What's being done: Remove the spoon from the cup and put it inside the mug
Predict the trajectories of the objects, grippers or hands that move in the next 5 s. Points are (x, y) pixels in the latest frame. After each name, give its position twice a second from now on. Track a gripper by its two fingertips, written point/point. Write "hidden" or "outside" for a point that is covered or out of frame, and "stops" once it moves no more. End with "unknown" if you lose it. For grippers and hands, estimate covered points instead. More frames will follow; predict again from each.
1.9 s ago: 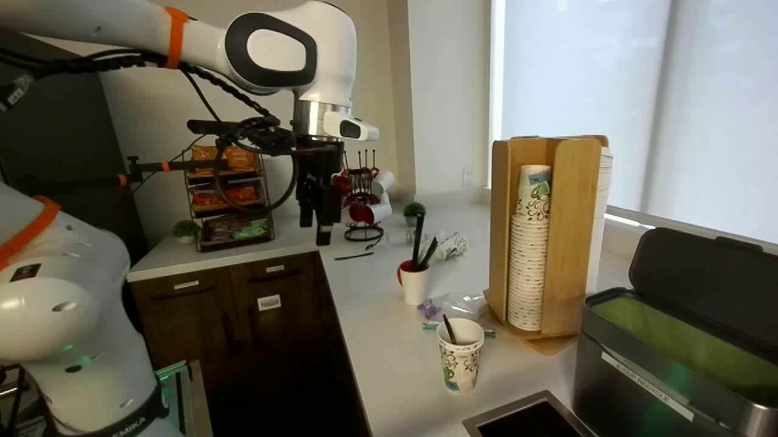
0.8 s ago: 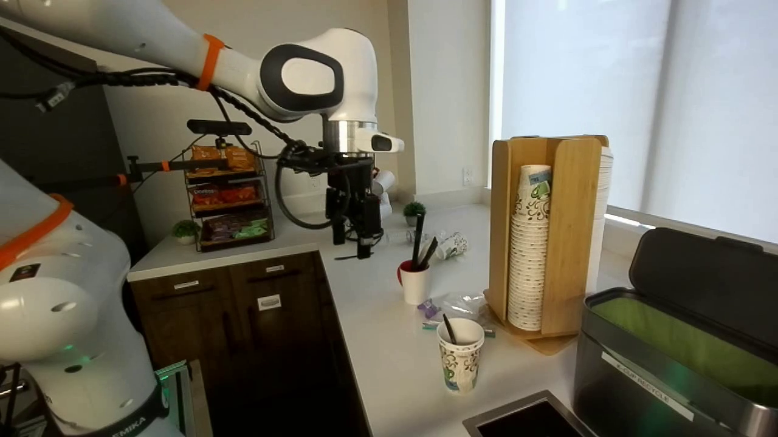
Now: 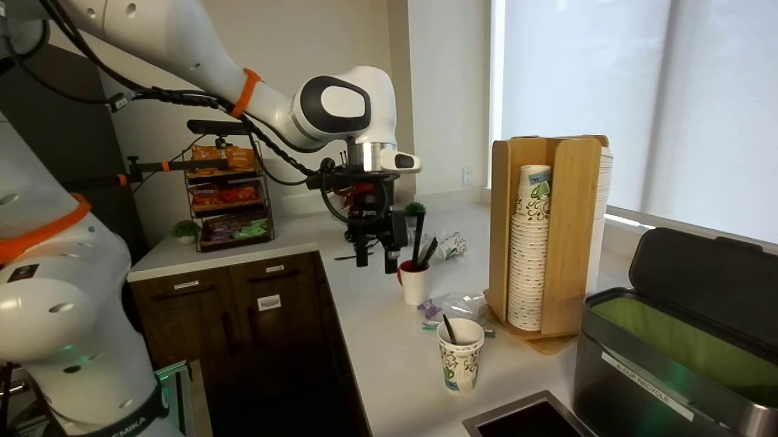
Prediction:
gripper: (391, 273)/(364, 268) (425, 280)/(400, 277) (434, 295)/(409, 292) (454, 292)/(430, 289) (456, 297)/(432, 294) (462, 309)/(439, 305) (463, 308)/(439, 305) (465, 312)/(441, 308) (463, 318)/(441, 314) (456, 326)/(442, 323) (454, 323)/(440, 321)

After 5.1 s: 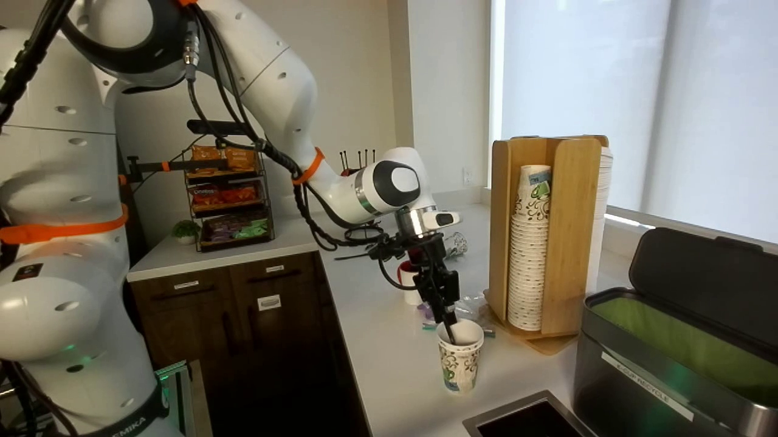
black plastic spoon: (455, 345) (458, 344) (457, 337) (456, 331) (458, 316) (449, 282) (413, 251) (398, 245) (393, 244) (384, 235) (382, 235)
gripper: (453, 323)/(441, 322) (450, 322)/(447, 322) (450, 316)/(449, 316) (448, 310)/(447, 310) (451, 303)/(450, 303) (441, 262)/(439, 262) (406, 232)/(404, 232) (390, 230)/(389, 231) (389, 231)/(388, 231) (382, 223)/(381, 224) (378, 220)/(376, 221)

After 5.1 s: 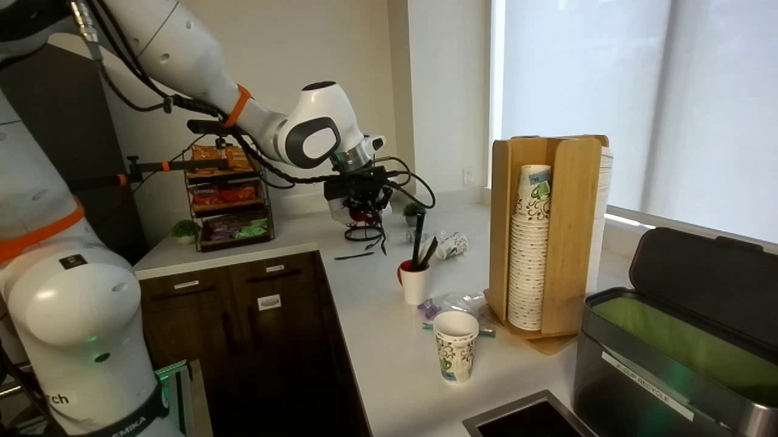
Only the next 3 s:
black plastic spoon: (382, 235) (394, 238) (406, 241) (412, 253) (419, 268) stops
gripper: (380, 222)/(378, 222) (402, 228)/(401, 229) (405, 229)/(403, 230) (407, 237)/(405, 237) (408, 241)/(398, 245) (413, 207)/(387, 218) (420, 192)/(389, 204)

